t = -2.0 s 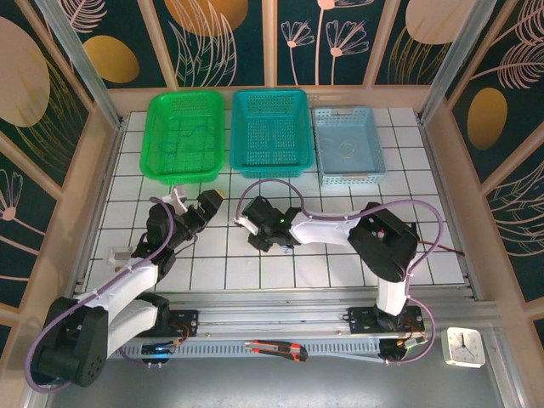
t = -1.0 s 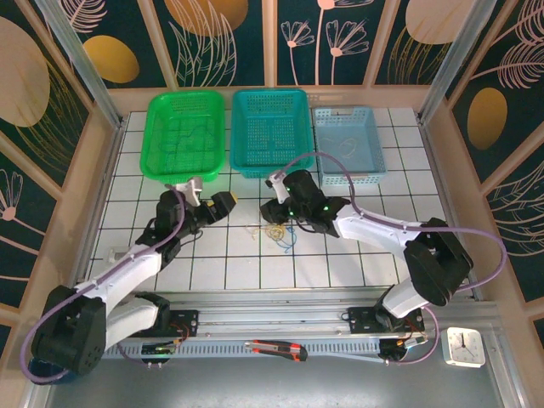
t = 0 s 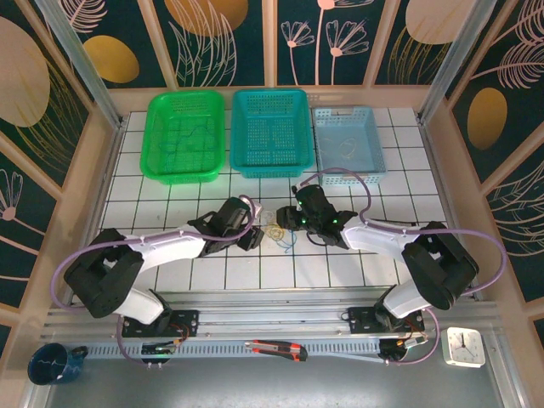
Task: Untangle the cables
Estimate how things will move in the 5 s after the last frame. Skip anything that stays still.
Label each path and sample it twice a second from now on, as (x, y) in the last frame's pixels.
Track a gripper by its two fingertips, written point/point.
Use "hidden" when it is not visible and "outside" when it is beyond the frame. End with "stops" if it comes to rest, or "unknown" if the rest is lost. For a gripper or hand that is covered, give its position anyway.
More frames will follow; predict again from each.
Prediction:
thin yellow cable: (275, 231) (275, 231) (275, 231) (275, 231) (275, 232) (274, 232) (274, 232) (273, 230) (270, 221) (272, 208) (274, 208)
thin yellow cable: (273, 228) (273, 228) (273, 228) (273, 228) (273, 228) (273, 228) (273, 228) (273, 227) (271, 222) (270, 213) (272, 213)
thin yellow cable: (275, 233) (275, 233) (275, 233) (275, 233) (277, 234) (277, 234) (277, 234) (276, 232) (271, 225) (270, 214) (272, 214)
robot's left gripper: (246, 227)/(259, 234) (251, 227)/(259, 232) (258, 227)/(258, 227) (262, 214)/(262, 214) (259, 202)/(265, 205) (253, 225)/(265, 232) (256, 234)/(264, 239) (262, 234)/(262, 234) (267, 202)/(267, 203) (270, 190)/(270, 190) (272, 196)/(272, 196)
robot's right gripper: (280, 215)/(292, 214) (277, 213)/(289, 213) (272, 221)/(285, 220) (273, 219)/(285, 219) (276, 222)/(289, 222) (276, 222)/(289, 222) (276, 222)/(289, 222) (276, 222)/(289, 222) (277, 223)/(289, 223) (283, 220)/(295, 220) (289, 211)/(302, 208)

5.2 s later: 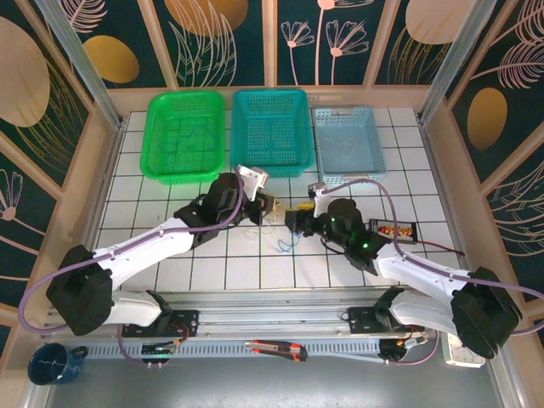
white cable: (264, 225) (264, 225) (264, 230) (268, 228) (273, 225) (275, 224) (270, 225) (270, 224) (271, 222) stops
thin yellow cable: (275, 208) (278, 204) (277, 205) (278, 197) (280, 188) (280, 183) (279, 185) (279, 186) (280, 187) (291, 173) (284, 153)
thin yellow cable: (273, 213) hidden hidden hidden hidden (279, 201) (277, 205) (277, 211) (279, 217) stops
thin yellow cable: (273, 214) hidden hidden hidden hidden (280, 213) (278, 223) (279, 225) (279, 223) (277, 219) (274, 222)
robot's left gripper: (273, 199)/(274, 199) (280, 195)/(281, 195) (284, 195)/(284, 195) (287, 187)/(287, 187) (286, 156)/(287, 156) (284, 168)/(284, 169) (284, 169)/(285, 169) (285, 169)/(285, 169) (286, 170)/(287, 170) (288, 150)/(288, 150) (284, 143)/(284, 143)
robot's right gripper: (285, 211)/(298, 207) (272, 209)/(284, 203) (269, 200)/(279, 195) (276, 208)/(281, 206) (278, 226)/(283, 225) (276, 218)/(288, 213) (277, 207)/(290, 200) (270, 189)/(283, 183) (276, 180)/(279, 178) (285, 221)/(289, 220) (284, 223)/(288, 222)

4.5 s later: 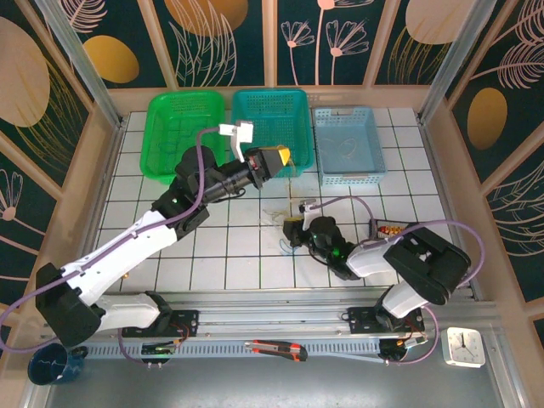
thin yellow cable: (291, 173) (284, 153) (275, 135) (266, 133) (264, 142) stops
thin yellow cable: (280, 216) (278, 219) (277, 220) (278, 221) (279, 221) (279, 221) (278, 221) (277, 221) (278, 221) (278, 215) (277, 201)
robot's left gripper: (288, 151)/(288, 151) (284, 143)/(284, 143) (267, 132)/(267, 132) (266, 113)/(266, 113) (259, 108)/(283, 104) (253, 122)/(277, 119) (238, 163)/(260, 160) (236, 174)/(257, 170) (237, 176)/(257, 172) (237, 176)/(257, 173) (239, 181)/(259, 180)
robot's right gripper: (285, 220)/(289, 219) (285, 223)/(287, 222) (279, 220)/(292, 217) (299, 192)/(315, 194) (308, 191)/(323, 194) (304, 193)/(318, 196) (292, 215)/(301, 215) (287, 219)/(295, 220) (289, 223)/(295, 223) (291, 217)/(291, 217) (283, 196)/(283, 196)

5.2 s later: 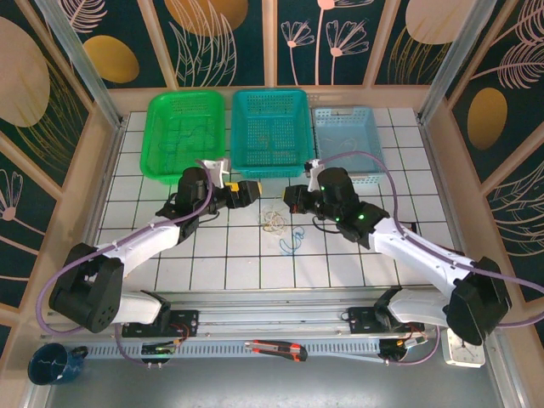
white cable: (272, 217) (272, 216) (272, 218) (272, 214) (271, 211) (271, 211) (269, 213) (269, 215) (267, 212) (265, 206) (266, 204)
thin yellow cable: (276, 196) (275, 190) (275, 190) (277, 187) (278, 183) (280, 168) (281, 146) (280, 133) (271, 150) stops
robot's left gripper: (240, 186)/(259, 185) (243, 194)/(261, 195) (249, 199)/(267, 202) (253, 200)/(265, 203) (261, 201)/(265, 201) (260, 207)/(260, 207) (256, 216)/(256, 216) (256, 208)/(256, 208) (255, 205)/(255, 205) (254, 194)/(254, 194) (255, 191)/(255, 191)
robot's right gripper: (284, 192)/(284, 192) (283, 185)/(283, 185) (283, 185)/(283, 185) (284, 182)/(284, 182) (285, 182)/(285, 182) (297, 152)/(298, 152) (316, 107)/(317, 107) (289, 126)/(293, 128) (283, 147)/(294, 150) (267, 183)/(277, 181) (260, 191)/(270, 188)

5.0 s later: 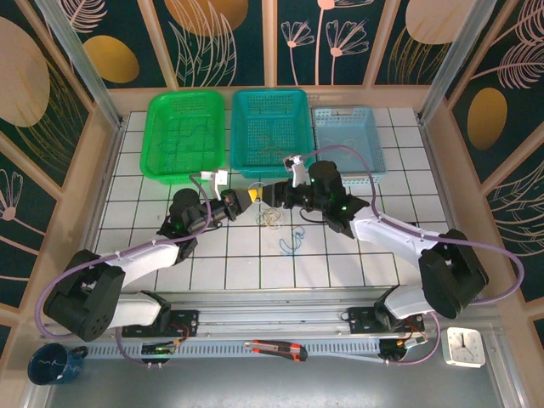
white cable: (266, 204) (267, 202) (269, 196) (271, 193) (272, 194) (271, 195) (270, 186) (275, 172) (280, 165) (284, 160) (290, 147)
thin yellow cable: (269, 218) (269, 218) (270, 217) (273, 217) (275, 218) (275, 218) (277, 224) (278, 230) stops
robot's left gripper: (255, 191)/(255, 191) (258, 193)/(258, 193) (253, 190)/(263, 193) (241, 200)/(256, 203) (252, 208)/(268, 213) (271, 202)/(285, 210) (283, 203)/(283, 203) (278, 210)/(279, 211) (274, 214)/(281, 216) (275, 217)/(280, 218) (273, 220)/(278, 221)
robot's right gripper: (260, 191)/(270, 188) (264, 182)/(265, 182) (272, 176)/(273, 176) (278, 174)/(278, 174) (279, 173)/(279, 173) (276, 175)/(276, 175) (272, 169)/(272, 169) (290, 128)/(290, 128) (291, 121)/(291, 121) (295, 104)/(296, 104) (307, 81)/(307, 81)

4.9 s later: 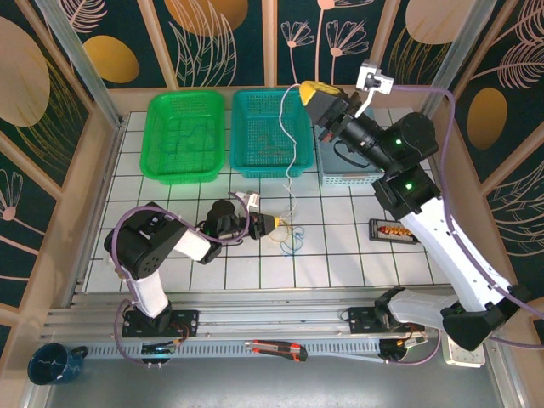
white cable: (290, 149) (292, 142) (290, 146) (288, 150) (282, 157) (280, 168) (279, 172) stops
thin yellow cable: (282, 230) (284, 228) (283, 229) (283, 229) (283, 229) (280, 230) (276, 230) (274, 230) stops
robot's left gripper: (275, 219)/(278, 220) (268, 222)/(277, 225) (268, 195)/(280, 202) (277, 177)/(288, 189) (287, 168)/(290, 171) (282, 146)/(282, 147) (284, 139)/(284, 139) (285, 139)/(285, 139) stops
robot's right gripper: (303, 86)/(303, 86) (309, 73)/(309, 73) (304, 82)/(304, 82) (299, 87)/(299, 87) (289, 101)/(289, 101) (301, 149)/(301, 149) (293, 170)/(293, 170) (284, 174)/(284, 174) (280, 175)/(283, 172) (275, 167)/(275, 167) (274, 168)/(277, 165)

